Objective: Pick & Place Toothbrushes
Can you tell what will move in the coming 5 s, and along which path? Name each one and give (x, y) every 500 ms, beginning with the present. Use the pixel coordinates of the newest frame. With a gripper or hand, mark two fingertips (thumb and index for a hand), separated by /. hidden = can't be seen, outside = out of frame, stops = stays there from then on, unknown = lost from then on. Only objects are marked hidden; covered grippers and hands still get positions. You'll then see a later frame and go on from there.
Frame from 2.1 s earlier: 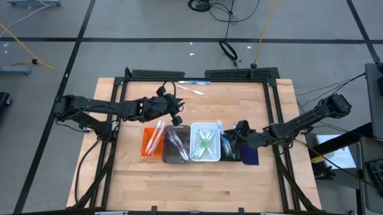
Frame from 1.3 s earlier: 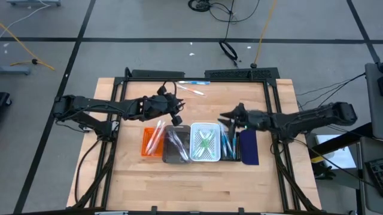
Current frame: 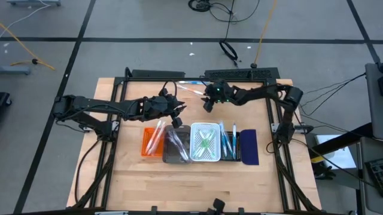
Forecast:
orange and white toothbrush: (191, 90) (191, 90) (191, 91) (187, 100) (188, 105) (189, 108) (189, 109) (185, 111) (174, 115) (163, 127) (161, 130)
robot's left gripper: (185, 103)/(186, 106) (185, 103)/(186, 106) (185, 103)/(186, 106) (185, 103)/(186, 106) (184, 105)/(185, 108) (184, 110)/(186, 114) (186, 113)/(188, 117) (185, 117)/(185, 117) (168, 122)/(168, 122) (161, 140)/(161, 140) (156, 140)/(158, 141)
robot's right gripper: (201, 98)/(203, 95) (201, 97)/(203, 93) (202, 98)/(202, 98) (196, 96)/(196, 96) (199, 98)/(199, 98) (200, 101)/(200, 101) (199, 103)/(199, 103) (201, 106)/(201, 105) (205, 109)/(205, 107) stops

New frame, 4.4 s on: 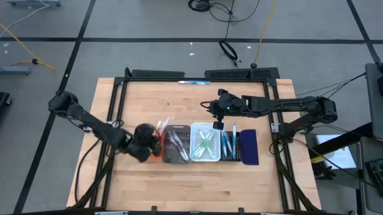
orange and white toothbrush: (164, 126) (161, 129) (159, 132) (157, 134) stops
human hand: outside outside outside outside outside outside outside (155, 204)/(156, 193) (163, 198)/(164, 188) (165, 197)/(166, 188) (165, 196)/(165, 187)
robot's left gripper: (161, 137)/(161, 137) (157, 140)/(158, 141) (155, 139)/(159, 142) (155, 138)/(159, 142) (154, 126)/(159, 130) (159, 97)/(165, 102) (167, 80)/(171, 86) (179, 76)/(181, 83) (184, 77)/(185, 84) (185, 78)/(186, 84) (185, 81)/(185, 86)

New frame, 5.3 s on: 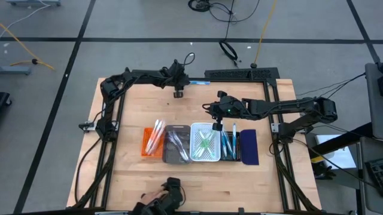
blue and white toothbrush: (194, 82) (193, 82) (192, 92) (192, 101) (193, 110) (195, 117) (196, 120) (196, 121) (207, 124) (217, 129) (223, 135)
robot's left gripper: (184, 81)/(184, 85) (180, 81)/(180, 84) (178, 87)/(178, 87) (180, 96)/(180, 96) (183, 110)/(183, 110) (183, 115)/(183, 116) (184, 118)/(184, 118) (184, 117)/(184, 119) (175, 112)/(176, 119) (163, 115)/(166, 121) (161, 120)/(164, 127)
robot's right gripper: (205, 112)/(206, 110) (205, 112)/(206, 110) (206, 112)/(206, 110) (205, 112)/(206, 110) (203, 119)/(204, 113) (204, 121)/(204, 113) (205, 121)/(205, 114) (206, 120)/(206, 119) (212, 121)/(212, 121) (225, 138)/(226, 138) (225, 142)/(225, 142)

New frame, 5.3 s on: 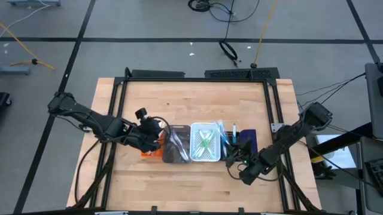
robot's left gripper: (161, 121)/(164, 128) (161, 121)/(164, 127) (161, 120)/(164, 127) (159, 116)/(162, 123) (148, 122)/(150, 128) (146, 122)/(148, 128) (148, 114)/(149, 120) (147, 110)/(149, 115) stops
robot's right gripper: (224, 142)/(225, 141) (223, 147)/(224, 146) (222, 149)/(226, 144) (217, 144)/(221, 139) (219, 137)/(222, 131) (233, 129)/(234, 123) (232, 126)/(232, 120) (232, 122)/(233, 117) (239, 126)/(239, 120) (244, 123)/(243, 117) (244, 123)/(243, 117)

